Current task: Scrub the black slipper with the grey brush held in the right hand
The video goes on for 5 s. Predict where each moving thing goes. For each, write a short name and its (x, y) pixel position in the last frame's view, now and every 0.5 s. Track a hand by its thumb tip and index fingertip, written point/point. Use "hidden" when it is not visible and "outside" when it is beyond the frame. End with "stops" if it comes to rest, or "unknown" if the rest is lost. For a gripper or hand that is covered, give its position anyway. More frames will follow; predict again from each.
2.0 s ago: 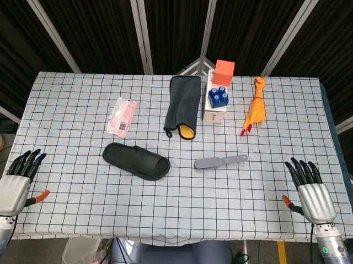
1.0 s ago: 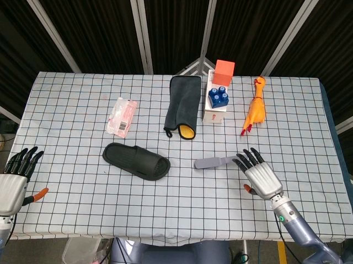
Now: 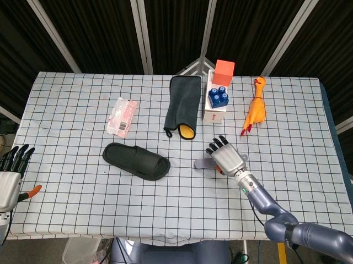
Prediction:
grey brush: (220, 162) (220, 162) (220, 162) (220, 162) (220, 162) (220, 162) (214, 162) (208, 158) (207, 157) (200, 161) (177, 170)
left robot hand: (41, 186)/(34, 148) (40, 186)/(33, 148) (40, 187)/(34, 148) (40, 187)/(33, 149) (41, 186)/(34, 148) (44, 188)/(39, 150) (79, 193)/(88, 164) (112, 186)/(121, 158) (115, 187)/(124, 160) stops
right robot hand: (217, 167)/(207, 150) (216, 166)/(206, 153) (216, 166)/(205, 154) (216, 166)/(205, 156) (215, 166)/(204, 156) (213, 167)/(205, 157) (208, 169)/(199, 157) (203, 169)/(192, 154) (201, 167)/(191, 152) (195, 171)/(185, 155) (172, 179)/(163, 164)

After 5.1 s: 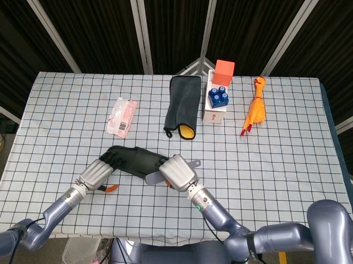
grey brush: (172, 172) (161, 167) (163, 161) (170, 156) (159, 169) (162, 161) (175, 151) (199, 140) (241, 149) (258, 163) (251, 168)
left robot hand: (117, 186)/(123, 162) (117, 186)/(126, 163) (118, 186)/(126, 163) (118, 186)/(126, 163) (119, 186)/(127, 163) (119, 188)/(127, 164) (118, 188)/(127, 164) (118, 187)/(128, 161) (115, 183)/(123, 154) (106, 181)/(112, 149) (104, 180)/(110, 150)
right robot hand: (167, 181)/(158, 166) (156, 175)/(146, 161) (158, 169)/(148, 156) (165, 165)/(154, 151) (153, 177)/(143, 164) (156, 169)/(146, 156) (169, 158)/(159, 146) (191, 148)/(182, 135) (228, 156)/(222, 143) (243, 169)/(238, 155) (240, 173)/(233, 159)

